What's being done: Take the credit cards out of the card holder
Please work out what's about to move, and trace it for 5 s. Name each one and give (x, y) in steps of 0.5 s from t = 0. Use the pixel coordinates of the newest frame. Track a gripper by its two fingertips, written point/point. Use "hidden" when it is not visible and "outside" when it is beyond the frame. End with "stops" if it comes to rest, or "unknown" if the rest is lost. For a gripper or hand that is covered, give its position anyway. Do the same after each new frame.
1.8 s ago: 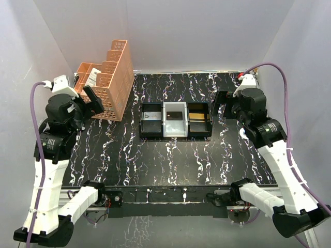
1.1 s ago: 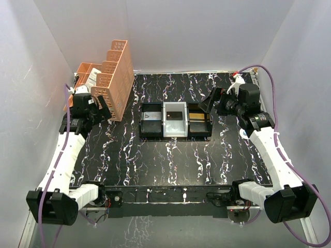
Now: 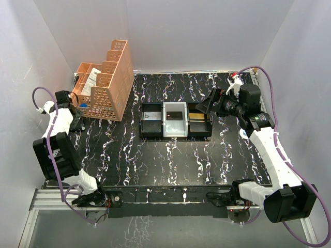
black card holder: (76, 124) (76, 124) (81, 126) (86, 129) (91, 131) (92, 132) (92, 132) (94, 133) (94, 133) (96, 136) (98, 138)
robot's left gripper: (69, 135)/(76, 122) (69, 131)/(75, 118) (73, 135)/(79, 124) (82, 143)/(87, 131) (77, 136)/(86, 121) (79, 140)/(88, 127) (89, 146)/(96, 134) (101, 152)/(110, 140) (79, 136)/(90, 123) (83, 135)/(93, 124) (92, 141)/(99, 132)
robot's right gripper: (197, 106)/(210, 108) (197, 107)/(211, 109) (197, 108)/(210, 110) (197, 109)/(210, 111) (197, 110)/(210, 112) (197, 109)/(210, 112) (197, 109)/(210, 112) (198, 111)/(210, 115) stops

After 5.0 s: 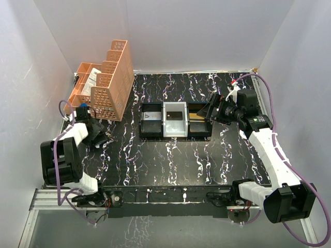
black card holder: (98, 138) (126, 151) (132, 151) (138, 150) (138, 150) (144, 155) (154, 162) (159, 165) stops
robot's left gripper: (93, 142)/(100, 132) (120, 153)/(129, 145) (144, 162)/(156, 155) (123, 153)/(137, 144) (121, 144)/(131, 139) (134, 145)/(137, 144) (156, 152)/(158, 151) (148, 143)/(159, 141) (126, 154)/(140, 148) (126, 162)/(138, 155) (125, 164)/(138, 156)
robot's right gripper: (198, 113)/(211, 117) (198, 118)/(211, 122) (197, 131)/(209, 135) (197, 133)/(209, 137) (197, 134)/(208, 138) (196, 137)/(207, 141) (187, 147)/(197, 149) (177, 158)/(186, 158) (164, 157)/(180, 154) (158, 162)/(171, 161) (157, 163)/(165, 161)

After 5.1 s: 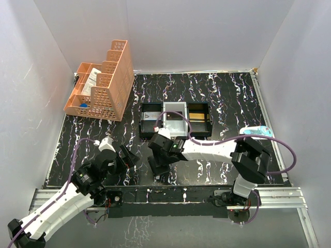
robot's left gripper: (125, 165)/(138, 158) (133, 165)/(143, 160) (142, 164)/(150, 161) (150, 166)/(155, 164) (152, 165)/(155, 163) (151, 165)/(154, 163) (151, 165)/(154, 164) (151, 165)/(154, 163) (151, 165)/(153, 164) (150, 165)/(152, 164) (148, 166)/(150, 165)
robot's right gripper: (159, 163)/(166, 161) (161, 163)/(167, 161) (162, 163)/(165, 161) (161, 162)/(163, 161) (163, 160)/(165, 160) (164, 159)/(169, 158) (159, 161)/(163, 160) (161, 161)/(164, 160) (163, 160)/(165, 159) (174, 158)/(176, 158) (168, 158)/(171, 158)

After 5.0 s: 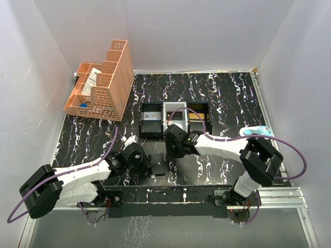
black card holder: (157, 164) (157, 164) (161, 160) (166, 155) (162, 159) (158, 164) (160, 164) (161, 164) (163, 165) (164, 165) (165, 165)
robot's left gripper: (148, 166)/(150, 165) (148, 166)/(151, 165) (142, 164)/(154, 160) (139, 157)/(154, 152) (139, 156)/(155, 153) (138, 157)/(151, 153) (148, 159)/(159, 156) (152, 162)/(161, 160) (151, 163)/(161, 161) (162, 162)/(170, 159) (165, 161)/(172, 159)
robot's right gripper: (168, 158)/(171, 158) (169, 162)/(170, 162) (168, 156)/(168, 156) (175, 151)/(175, 151) (166, 155)/(166, 155) (164, 155)/(164, 155) (177, 157)/(178, 157) (181, 159)/(181, 159) (182, 160)/(182, 160) (182, 162)/(182, 162) (180, 152)/(184, 152)

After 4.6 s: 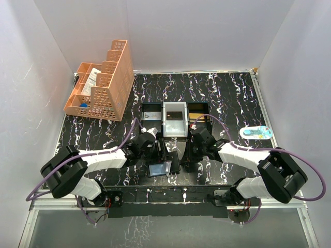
robot's left gripper: (164, 161)/(172, 159) (165, 161)/(172, 159) (162, 161)/(169, 159) (150, 159)/(158, 157) (129, 164)/(139, 158) (127, 164)/(137, 159) (128, 164)/(138, 159) (132, 163)/(143, 159) (145, 163)/(155, 161) (159, 165)/(167, 163) (165, 165)/(171, 164)
robot's right gripper: (182, 161)/(183, 161) (178, 150)/(180, 150) (169, 157)/(170, 157) (165, 159)/(168, 159) (157, 161)/(165, 159) (153, 163)/(163, 161) (154, 163)/(162, 161) (156, 163)/(161, 162) (160, 162)/(162, 162) (163, 160)/(165, 160) (163, 159)/(166, 159)

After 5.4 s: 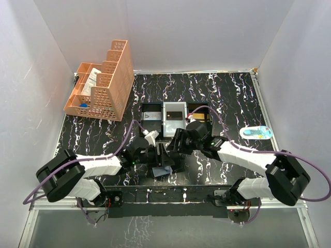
robot's left gripper: (168, 164)/(174, 163) (177, 163)/(182, 162) (173, 160)/(180, 160) (144, 156)/(159, 153) (116, 160)/(132, 152) (112, 154)/(129, 147) (114, 155)/(130, 148) (115, 156)/(131, 149) (119, 156)/(135, 149) (133, 155)/(147, 151) (122, 156)/(136, 149)
robot's right gripper: (168, 149)/(174, 150) (183, 145)/(189, 147) (182, 146)/(188, 148) (172, 148)/(179, 149) (158, 158)/(169, 155) (156, 161)/(165, 158) (154, 163)/(164, 160) (156, 163)/(162, 161) (159, 162)/(161, 161) (167, 152)/(173, 152) (152, 158)/(163, 156)

